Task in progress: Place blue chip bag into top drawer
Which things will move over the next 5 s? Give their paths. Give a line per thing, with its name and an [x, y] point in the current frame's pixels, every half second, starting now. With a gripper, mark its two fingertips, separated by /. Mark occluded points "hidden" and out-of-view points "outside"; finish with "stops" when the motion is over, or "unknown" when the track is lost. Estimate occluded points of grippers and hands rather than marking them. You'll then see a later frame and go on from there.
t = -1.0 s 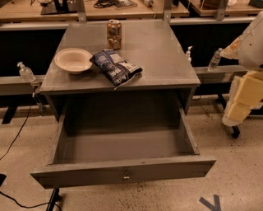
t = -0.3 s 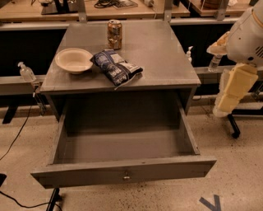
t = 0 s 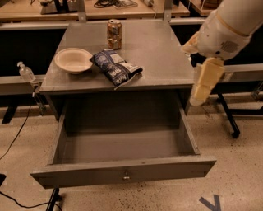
blue chip bag: [116, 68] [116, 68] [116, 68] [116, 68] [116, 68] [116, 67] [116, 62] [119, 54] [123, 40] [130, 48] [130, 59]
robot gripper: [195, 103]/[183, 49] [164, 90]/[154, 46] [139, 78]/[135, 40] [129, 76]/[132, 41] [120, 81]/[124, 49] [115, 86]/[120, 56] [118, 76]/[121, 54] [123, 62]/[125, 45] [130, 50]/[131, 31] [140, 61]/[141, 37] [142, 72]/[141, 47]

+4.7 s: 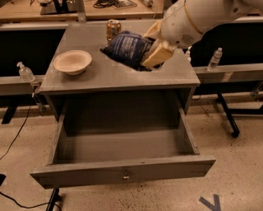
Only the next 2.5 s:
blue chip bag: [132, 51] [130, 62] [126, 86] [124, 108] [122, 116] [122, 121]
robot gripper: [144, 65]/[144, 40] [141, 76]/[140, 51] [138, 99]/[136, 76] [136, 121]/[133, 100] [134, 129]/[130, 108] [133, 134]/[128, 113]

